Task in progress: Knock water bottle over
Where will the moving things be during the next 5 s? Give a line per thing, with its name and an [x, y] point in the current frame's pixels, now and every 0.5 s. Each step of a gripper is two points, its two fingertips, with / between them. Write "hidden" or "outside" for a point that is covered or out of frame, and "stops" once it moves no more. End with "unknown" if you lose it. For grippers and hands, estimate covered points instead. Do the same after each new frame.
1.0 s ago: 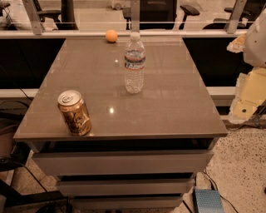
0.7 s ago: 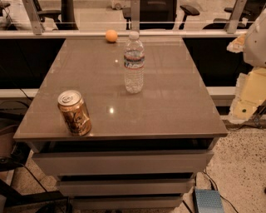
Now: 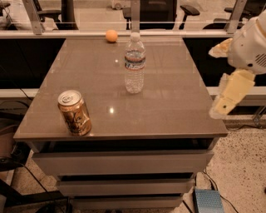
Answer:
clear plastic water bottle: [135, 65] [135, 65] [135, 65] [135, 65] [135, 65] [135, 65] [135, 65] [130, 64] [116, 63] [124, 66] [132, 64]
robot gripper: [214, 115]/[210, 53] [195, 105]/[197, 50] [181, 99]/[188, 49] [182, 99]/[189, 48] [171, 96]/[180, 47] [156, 91]/[167, 45] [144, 85]/[158, 44] [132, 77]/[145, 39] [121, 69]/[134, 33] [124, 71]/[136, 35] [129, 73]/[142, 37]

